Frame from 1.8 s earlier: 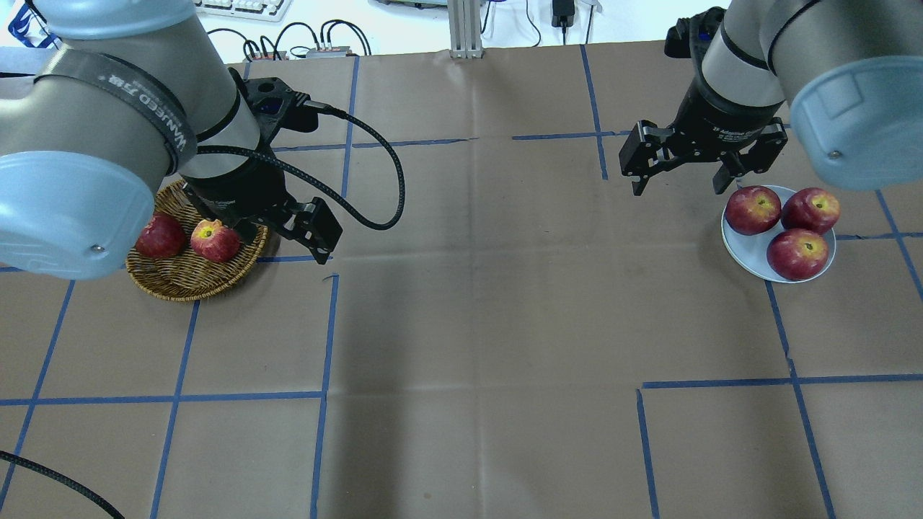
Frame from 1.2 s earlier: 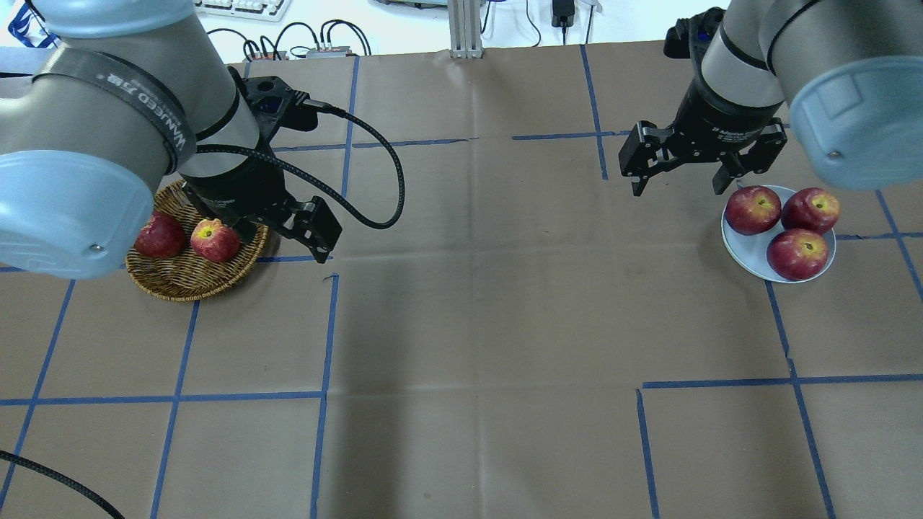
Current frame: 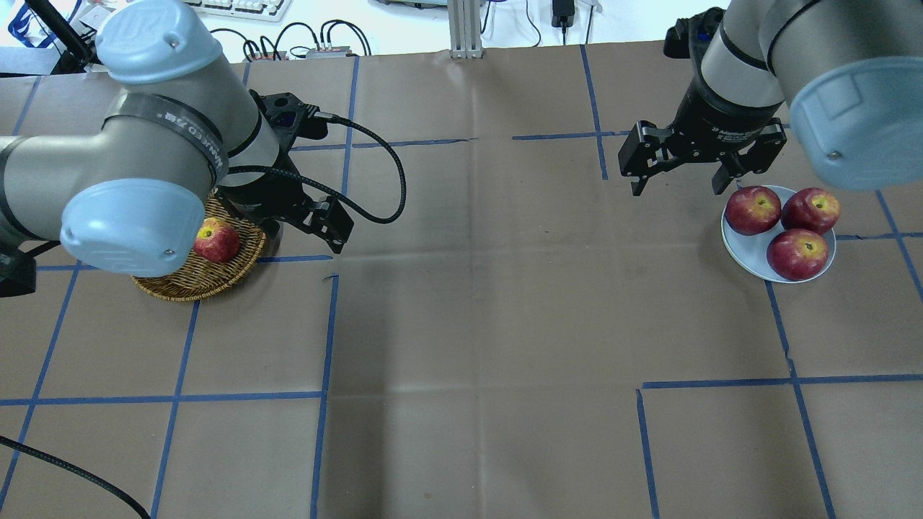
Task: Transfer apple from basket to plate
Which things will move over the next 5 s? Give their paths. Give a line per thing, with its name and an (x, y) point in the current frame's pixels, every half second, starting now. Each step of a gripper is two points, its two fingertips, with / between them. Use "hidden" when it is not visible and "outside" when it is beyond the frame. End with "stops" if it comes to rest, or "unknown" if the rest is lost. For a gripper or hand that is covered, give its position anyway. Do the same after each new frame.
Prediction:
red-yellow apple: (215, 241) (215, 241) (215, 241) (215, 241) (215, 241) (215, 241) (218, 236) (256, 215) (363, 230) (453, 243) (462, 245)
robot's left gripper: (282, 233)/(339, 247) (260, 231)/(306, 249) (222, 220)/(261, 237) (200, 219)/(239, 237) (191, 228)/(228, 245) (199, 233)/(234, 249) (212, 238)/(234, 247) (252, 211)/(278, 218) (370, 226)/(401, 228) (452, 242)/(481, 244) (461, 247)/(489, 249)

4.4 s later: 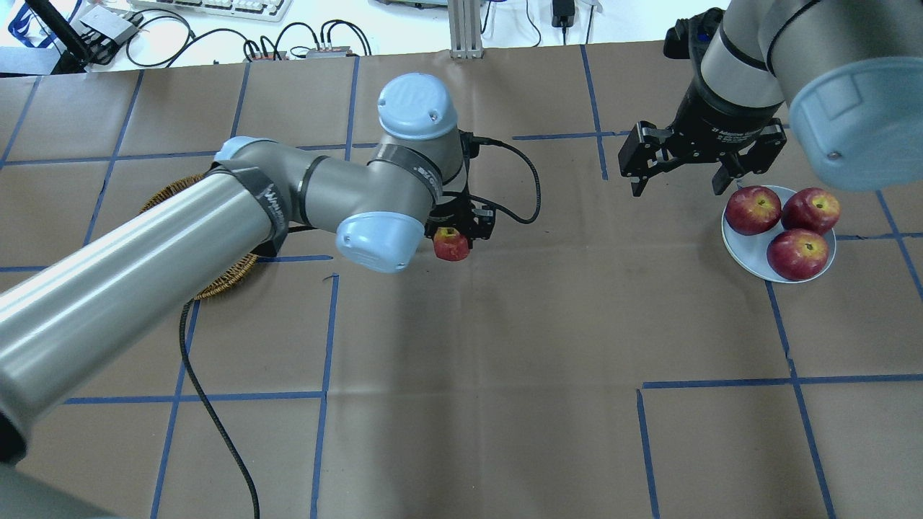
red-yellow apple: (451, 242) (461, 245) (470, 247) stops
robot's left gripper: (444, 241)/(473, 243) (461, 246)/(489, 247) (458, 250)/(490, 252) (442, 238)/(493, 242) (357, 218)/(416, 228) (248, 233)/(316, 247) (237, 235)/(307, 248) stops
robot's right gripper: (638, 189)/(712, 188) (639, 189)/(713, 188) (638, 189)/(713, 188) (638, 189)/(712, 188) (638, 189)/(712, 188) (629, 184)/(703, 185) (562, 178)/(631, 182) (476, 199)/(534, 204) (456, 226)/(507, 230) (458, 242)/(507, 245) (457, 248)/(498, 250)

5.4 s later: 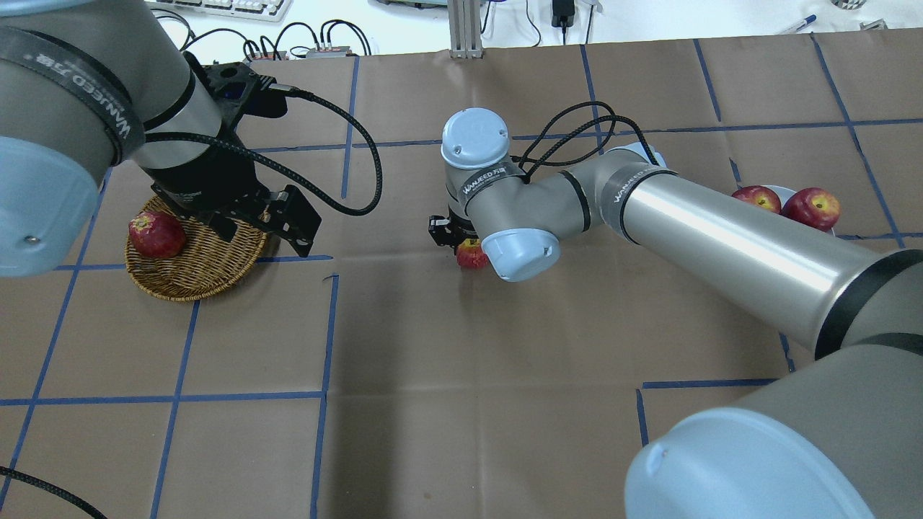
red-yellow apple: (473, 249) (566, 223) (659, 196) (742, 189) (805, 199) (804, 203) stops
robot's right gripper: (464, 241)/(492, 243) (519, 199)/(551, 200) (676, 185)/(711, 183) (776, 199)/(810, 196) (787, 201)/(819, 197) (798, 207)/(830, 203) (791, 209)/(830, 204) (784, 185)/(843, 177) (742, 182)/(809, 179) (672, 197)/(746, 195) (658, 198)/(734, 196)

